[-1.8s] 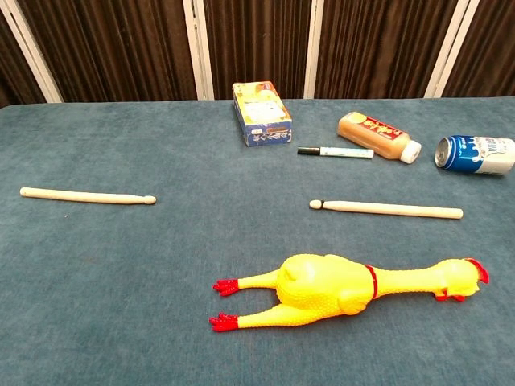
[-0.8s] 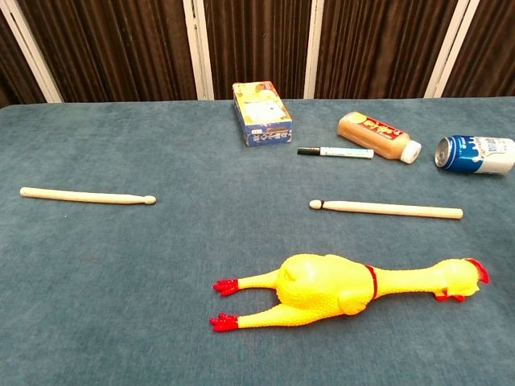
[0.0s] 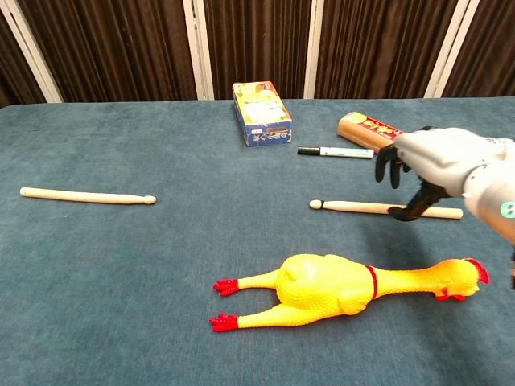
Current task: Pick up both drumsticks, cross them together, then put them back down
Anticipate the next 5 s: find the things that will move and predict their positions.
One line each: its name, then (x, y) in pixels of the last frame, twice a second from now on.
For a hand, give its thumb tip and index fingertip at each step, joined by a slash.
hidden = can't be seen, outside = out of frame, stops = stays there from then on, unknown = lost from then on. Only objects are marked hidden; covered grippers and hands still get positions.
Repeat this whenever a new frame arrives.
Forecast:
wooden drumstick with black band: (386, 209) (386, 209) (386, 209) (387, 211) (387, 212) (386, 215) (384, 215) (381, 212) (376, 186) (371, 130) (373, 87)
right robot hand: (389, 211)/(379, 179) (385, 207)/(376, 184) (402, 213)/(394, 191) (408, 221)/(402, 204) (405, 220)/(400, 207) (405, 223)/(402, 210) (402, 223)/(400, 210) (397, 220)/(395, 207) (395, 198)/(392, 184) (394, 148)/(392, 132) (398, 108)/(399, 91)

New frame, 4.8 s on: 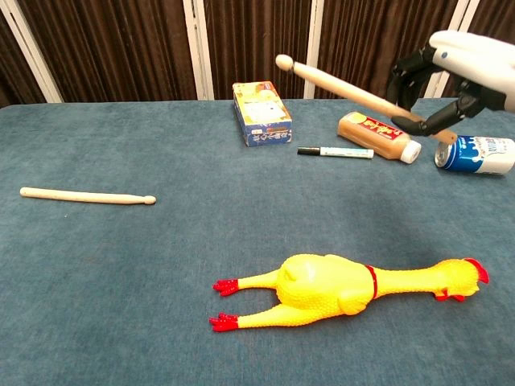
wooden drumstick with black band: (367, 99) (382, 69) (400, 55) (413, 51) (425, 49) (434, 48) (438, 52) (444, 52) (446, 57) (441, 64) (442, 68)
plain wooden drumstick: (88, 197) (88, 197) (88, 197) (88, 197) (86, 199) (83, 202) (80, 206) (80, 207) (71, 205) (63, 205) (61, 205)
left robot hand: outside (0, 165)/(2, 133) (11, 191)/(32, 163) (35, 204)/(55, 176) (50, 212)/(67, 188) (56, 213)/(68, 193) (62, 210)/(72, 192) (66, 214)/(72, 200) (57, 214)/(61, 202) (36, 218)/(47, 202) (28, 215)/(39, 198)
right robot hand: (393, 120)/(392, 102) (407, 91)/(409, 74) (425, 76)/(426, 58) (437, 72)/(439, 53) (448, 69)/(450, 50) (456, 67)/(458, 49) (460, 70)/(461, 52) (465, 71)/(468, 52) (467, 75)/(470, 56) (461, 82)/(464, 65) (462, 84)/(464, 68)

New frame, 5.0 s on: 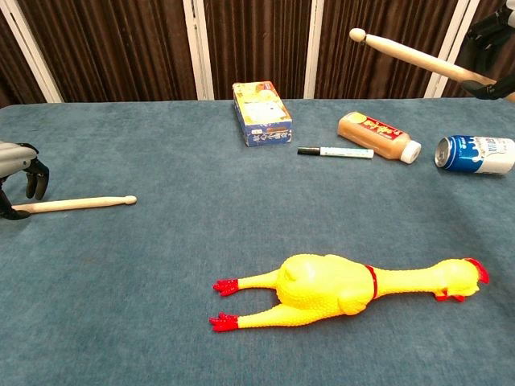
wooden drumstick with black band: (442, 68) (446, 69) (448, 70) (448, 70) (451, 72) (450, 74) (449, 74) (446, 74) (444, 70) (438, 60) (367, 35)
plain wooden drumstick: (61, 205) (61, 205) (61, 205) (61, 206) (62, 207) (62, 207) (62, 206) (66, 194) (80, 155) (93, 70) (120, 63)
left robot hand: (28, 215)/(39, 198) (29, 215)/(38, 199) (28, 218)/(35, 203) (29, 219)/(35, 204) (31, 219)/(37, 204) (31, 219)/(36, 205) (31, 219)/(37, 204) (34, 206)/(39, 191) (54, 174)/(55, 158) (73, 109)/(60, 98) (99, 105)/(85, 95)
right robot hand: (462, 84)/(464, 68) (466, 86)/(468, 69) (468, 87)/(470, 70) (469, 87)/(471, 70) (472, 88)/(475, 72) (472, 91)/(474, 74) (472, 91)/(474, 75) (468, 91)/(471, 75) (465, 86)/(467, 70) (456, 76)/(459, 61) (389, 56)/(391, 39)

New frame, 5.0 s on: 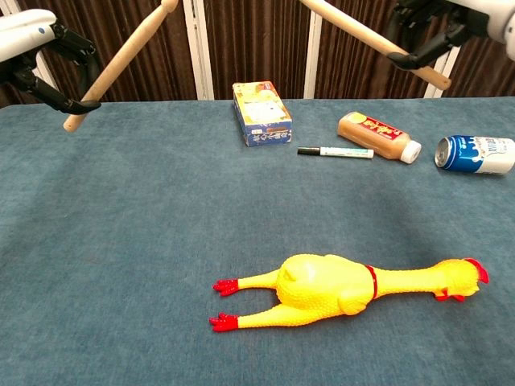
wooden drumstick with black band: (367, 35) (332, 14) (331, 6) (326, 6) (317, 7) (308, 10) (299, 12) (303, 11) (324, 29) (348, 63) (363, 83)
plain wooden drumstick: (120, 63) (142, 56) (184, 49) (217, 38) (226, 30) (231, 27) (238, 27) (242, 28) (207, 40) (125, 103) (86, 163)
left robot hand: (99, 105)/(85, 95) (121, 101)/(107, 92) (168, 91)/(155, 83) (204, 75)/(192, 65) (217, 64)/(209, 45) (222, 61)/(214, 43) (226, 65)/(219, 46) (226, 71)/(218, 51) (178, 84)/(171, 64) (91, 132)/(91, 113) (56, 178)/(60, 161)
right robot hand: (389, 56)/(391, 39) (347, 31)/(351, 14) (327, 9)/(331, 0) (321, 9)/(325, 0) (314, 13)/(319, 0) (314, 22)/(323, 4) (309, 26)/(324, 10) (314, 26)/(328, 11) (343, 48)/(351, 32) (372, 82)/(374, 65) (386, 101)/(387, 84)

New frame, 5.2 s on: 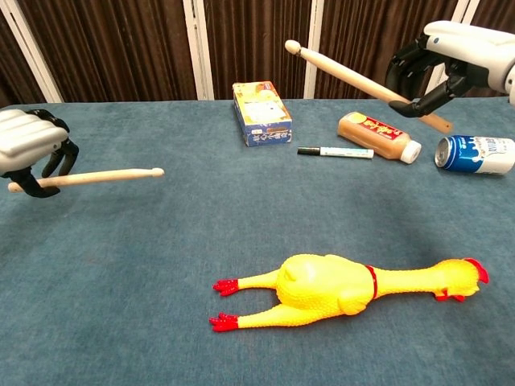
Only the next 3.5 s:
wooden drumstick with black band: (369, 86) (382, 88) (379, 104) (385, 155) (381, 195) (379, 203) stops
plain wooden drumstick: (86, 178) (105, 189) (103, 200) stops
left robot hand: (58, 191)/(62, 175) (78, 198)/(82, 184) (69, 196)/(81, 182) (58, 173)/(83, 142) (39, 101)/(62, 55) (22, 90)/(46, 36) (18, 80)/(40, 15) outside
right robot hand: (390, 105)/(391, 88) (403, 105)/(404, 88) (400, 120)/(399, 103) (405, 165)/(401, 150) (399, 203)/(395, 190) (400, 202)/(385, 187) (404, 188)/(381, 143) (461, 166)/(441, 86)

